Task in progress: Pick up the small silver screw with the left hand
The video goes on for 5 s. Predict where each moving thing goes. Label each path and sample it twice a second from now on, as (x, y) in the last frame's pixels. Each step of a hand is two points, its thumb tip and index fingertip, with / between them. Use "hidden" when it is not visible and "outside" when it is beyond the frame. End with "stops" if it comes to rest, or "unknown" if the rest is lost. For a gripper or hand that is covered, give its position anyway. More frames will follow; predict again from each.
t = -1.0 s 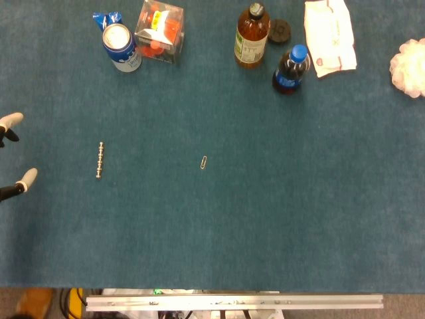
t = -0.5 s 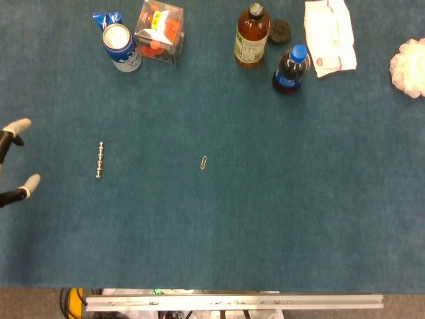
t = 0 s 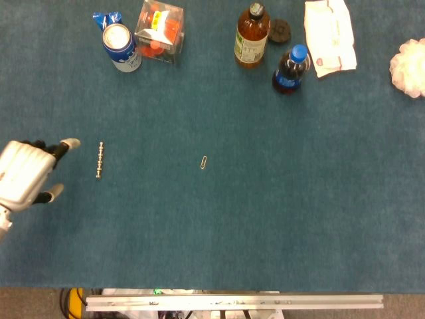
small silver beaded screw: (100, 160) (100, 160) (100, 160) (101, 160) (107, 159) (114, 156) (114, 156) (114, 156) (103, 167) (99, 171) (99, 171)
left robot hand: (61, 187)/(78, 143) (69, 177)/(84, 160) (78, 185)/(92, 168) (86, 185)/(100, 169) (99, 182)/(112, 165) (102, 169)/(117, 149) (108, 166)/(124, 142) (100, 164)/(114, 140) (82, 174)/(95, 154) (79, 175)/(91, 154) (86, 170)/(94, 153)

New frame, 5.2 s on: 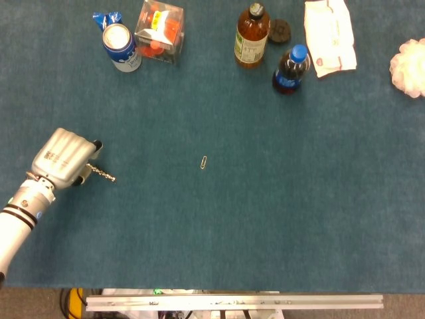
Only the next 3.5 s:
small silver beaded screw: (99, 171) (99, 171) (99, 171) (99, 172) (99, 172) (101, 173) (107, 169) (125, 166)
left robot hand: (89, 169)/(95, 155) (91, 175)/(98, 158) (89, 173)/(94, 158) (88, 174)/(93, 160) (89, 173)/(92, 162) (91, 171)/(93, 163) (95, 168)/(97, 160) (112, 164)/(114, 157)

